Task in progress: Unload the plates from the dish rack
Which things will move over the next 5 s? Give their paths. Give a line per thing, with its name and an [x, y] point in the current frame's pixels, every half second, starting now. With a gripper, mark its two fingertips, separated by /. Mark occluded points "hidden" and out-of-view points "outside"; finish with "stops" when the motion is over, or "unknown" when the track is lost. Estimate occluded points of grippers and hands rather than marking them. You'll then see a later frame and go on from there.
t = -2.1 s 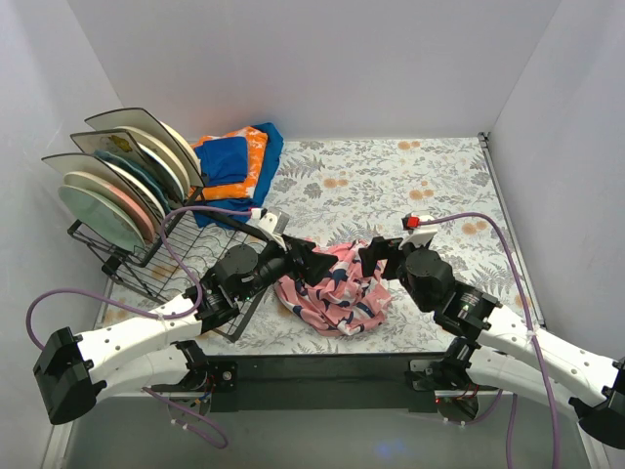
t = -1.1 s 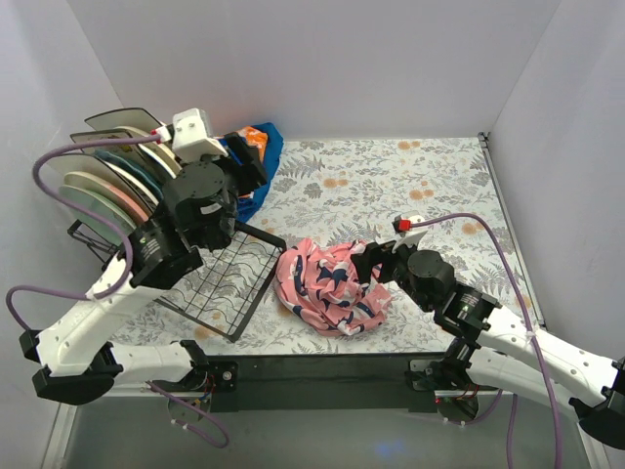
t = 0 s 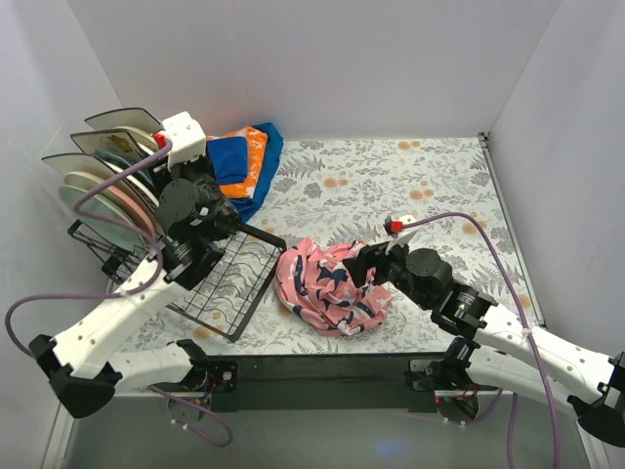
robot's left gripper: [156, 163]/[179, 152] [217, 118]/[246, 111] [208, 89]/[260, 96] [234, 117]/[279, 130] [155, 109]/[201, 108] [126, 123]/[168, 120] [125, 124]/[166, 121] [127, 126]/[168, 124] [129, 129]/[169, 127] stops
robot's right gripper: [344, 259]/[369, 247] [278, 231]/[295, 214] [263, 237]/[279, 218] [197, 231]/[210, 214] [131, 240]/[143, 222] [120, 230]/[132, 213] [122, 237]/[132, 222] [127, 226]/[128, 224] [124, 235]/[132, 224] [125, 229]/[129, 224] [124, 229]/[127, 223]

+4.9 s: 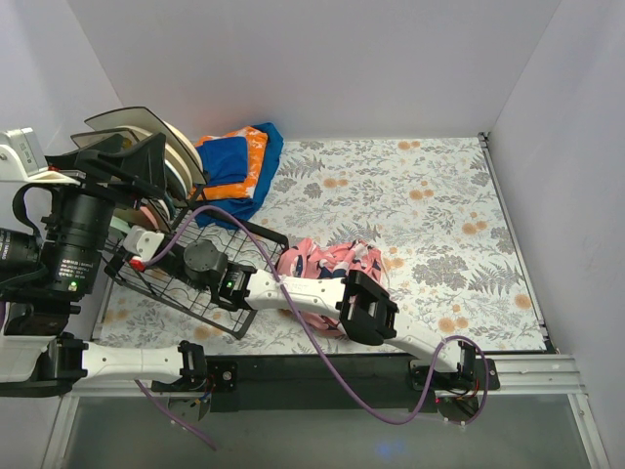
green plate with flower: [101, 218] [103, 229] stops
robot's left gripper: [126, 131]/[166, 130] [115, 130]/[155, 128] [115, 132]/[155, 130] [106, 134]/[145, 130] [107, 138]/[146, 136] [99, 144]/[137, 140] [100, 144]/[138, 141] [109, 146]/[148, 144] [114, 148]/[153, 146] [111, 149]/[150, 147] [104, 147]/[142, 144]
robot's right gripper: [124, 229]/[127, 223] [117, 231]/[120, 226] [119, 233]/[121, 229] [120, 226]/[122, 224] [119, 235]/[120, 233] [126, 237]/[127, 234] [128, 231]/[132, 224] [123, 234]/[129, 222] [115, 233]/[122, 220] [123, 216]/[123, 216] [115, 223]/[115, 223]

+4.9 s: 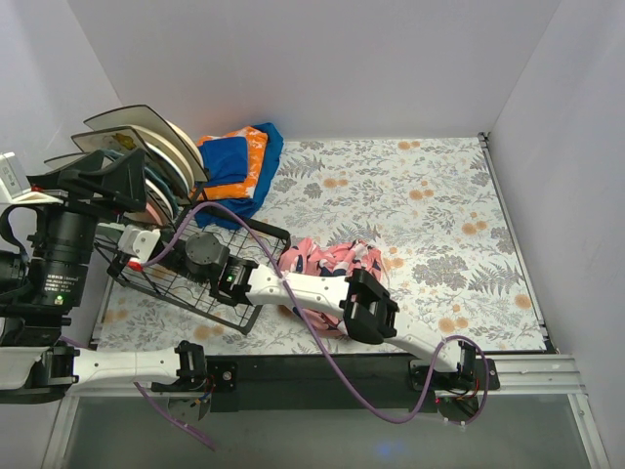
green plate with flower: [106, 229] [108, 231] [108, 232] [108, 228] [108, 224] [113, 217] [126, 209] [147, 207] [205, 190] [294, 155] [330, 159]
robot's left gripper: [106, 148]/[145, 145] [86, 143]/[122, 138] [83, 142]/[120, 137] [83, 143]/[120, 137] [73, 141]/[110, 135] [73, 139]/[111, 132] [78, 135]/[117, 128] [87, 126]/[122, 121] [109, 128]/[146, 125] [220, 158]/[260, 168] [271, 196]/[306, 213]
robot's right gripper: [116, 222]/[116, 221] [114, 228]/[115, 227] [114, 229]/[114, 228] [116, 226]/[117, 225] [121, 218]/[122, 217] [125, 204]/[126, 203] [139, 199]/[139, 198] [165, 194]/[165, 193] [224, 189]/[225, 188] [345, 133]/[346, 133] [349, 156]/[349, 156]

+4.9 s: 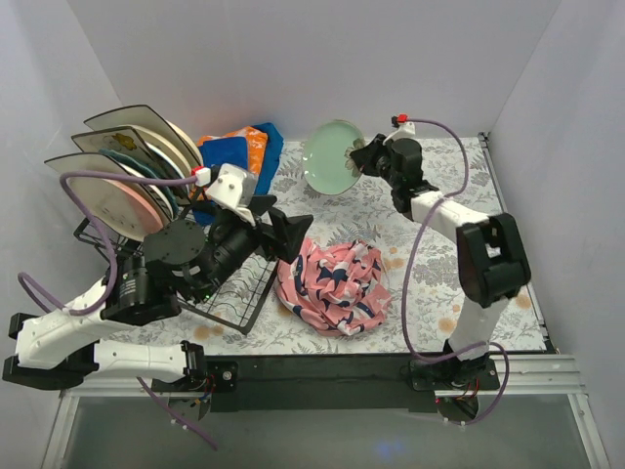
green plate with flower: [333, 157] [318, 163] [314, 162] [312, 164] stops
robot's left gripper: [278, 197]/[313, 215] [240, 199]/[274, 213] [245, 199]/[281, 212] [250, 198]/[288, 211] [258, 186]/[299, 201] [251, 129]/[291, 129] [148, 121]/[186, 108] [175, 133]/[213, 132] [150, 142]/[185, 146] [154, 145]/[187, 152] [152, 150]/[183, 159]
robot's right gripper: [353, 153]/[354, 153] [336, 155]/[336, 155] [331, 162]/[331, 162] [327, 160]/[332, 166] [336, 156]/[348, 170] [347, 152]/[364, 165] [246, 187]/[263, 173] [174, 208]/[184, 191] [154, 209]/[163, 195] [148, 212]/[157, 199] [140, 217]/[149, 203]

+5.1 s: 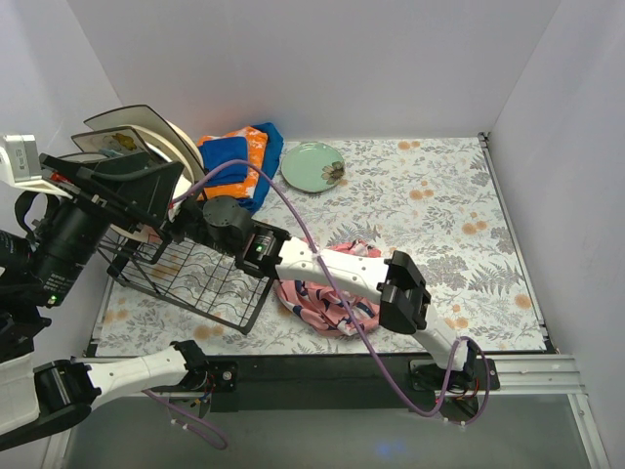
robot's left gripper: [154, 151]/[185, 160] [161, 152]/[192, 161] [165, 154]/[197, 162] [166, 157]/[198, 166] [165, 157]/[197, 166] [165, 156]/[197, 165] [161, 155]/[193, 163] [140, 157]/[170, 166] [129, 155]/[160, 164] [123, 154]/[154, 162] [122, 154]/[152, 161]
robot's right gripper: [140, 217]/[150, 203] [137, 219]/[146, 205] [132, 219]/[141, 205] [135, 216]/[139, 210] stops

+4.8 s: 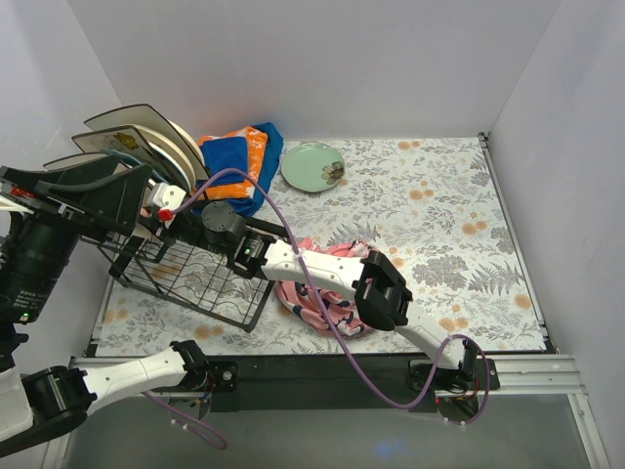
pink and cream plate: [118, 199] [125, 195] [127, 189] [136, 191] [165, 192] [242, 182] [348, 152] [382, 155] [392, 162] [390, 163] [380, 165]
robot's left gripper: [122, 154]/[153, 161] [108, 154]/[139, 159] [101, 155]/[131, 159] [97, 153]/[127, 158] [105, 152]/[136, 156] [152, 153]/[185, 158] [251, 179]/[284, 188] [266, 212]/[295, 223] [264, 215]/[292, 227] [267, 216]/[295, 228] [263, 213]/[292, 224]
robot's right gripper: [133, 212]/[135, 209] [131, 186]/[133, 183] [135, 173]/[137, 169] [144, 179]/[146, 176] [167, 186]/[169, 182] [255, 161]/[257, 158] [360, 123]/[363, 123] [426, 150]/[428, 151] [424, 164]/[424, 166] [409, 157]/[410, 159] [400, 155]/[405, 172]

